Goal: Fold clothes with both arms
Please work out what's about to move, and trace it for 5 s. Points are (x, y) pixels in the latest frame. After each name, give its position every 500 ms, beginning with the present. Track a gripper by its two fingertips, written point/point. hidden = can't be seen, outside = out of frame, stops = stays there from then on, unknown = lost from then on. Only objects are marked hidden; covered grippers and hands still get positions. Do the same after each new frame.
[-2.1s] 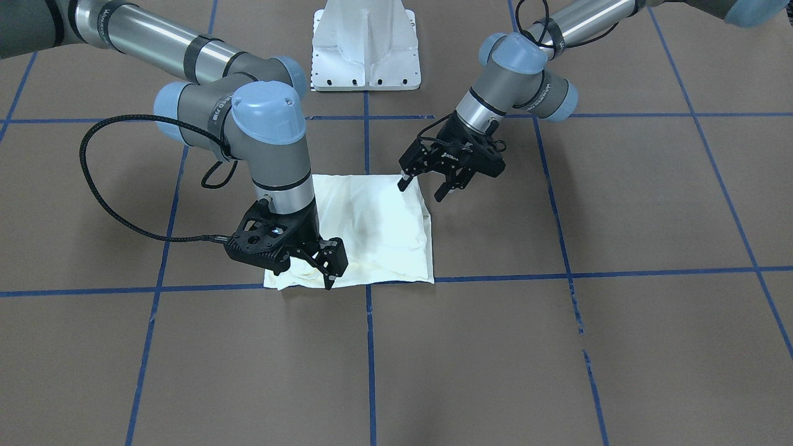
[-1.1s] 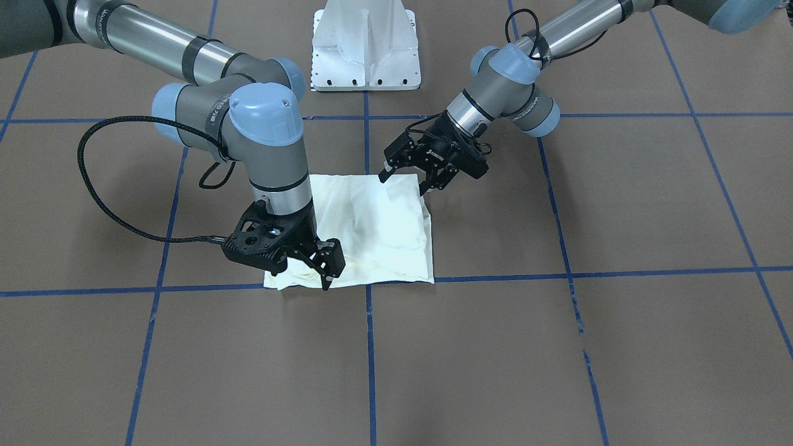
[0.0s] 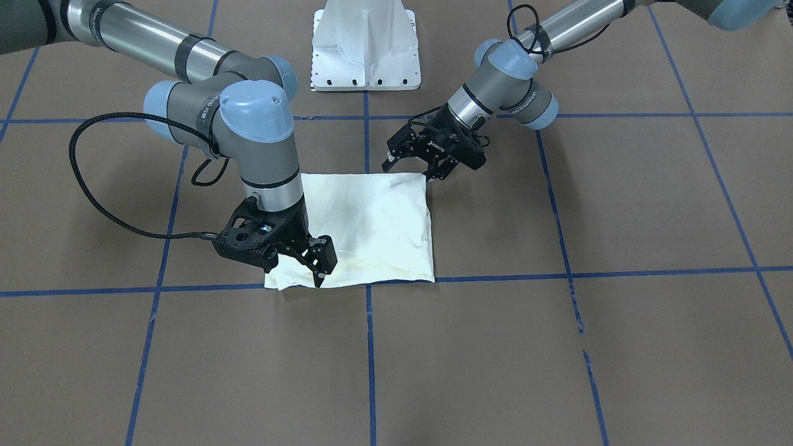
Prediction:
robot's left gripper: (415, 187)/(385, 170) (423, 170)/(393, 150) (413, 163)/(382, 142) (413, 174)/(381, 156) (417, 186)/(385, 171) (418, 193)/(386, 179) (420, 188)/(387, 172) (470, 188)/(429, 173) (603, 173)/(554, 158) outside/(732, 148) outside
robot's right gripper: (318, 284)/(272, 271) (318, 283)/(272, 271) (318, 283)/(272, 271) (318, 282)/(272, 270) (318, 283)/(271, 271) (317, 283)/(271, 271) (308, 277)/(260, 267) (219, 261)/(164, 259) (34, 235)/outside outside outside

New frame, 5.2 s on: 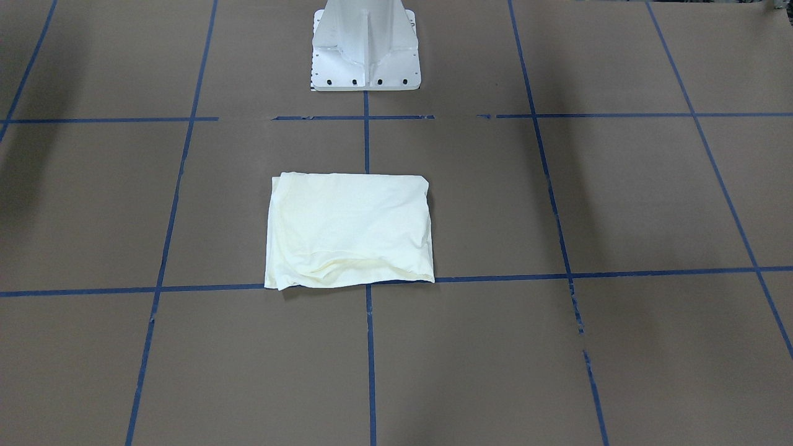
robot's left gripper: outside outside outside outside/(788, 112) stops

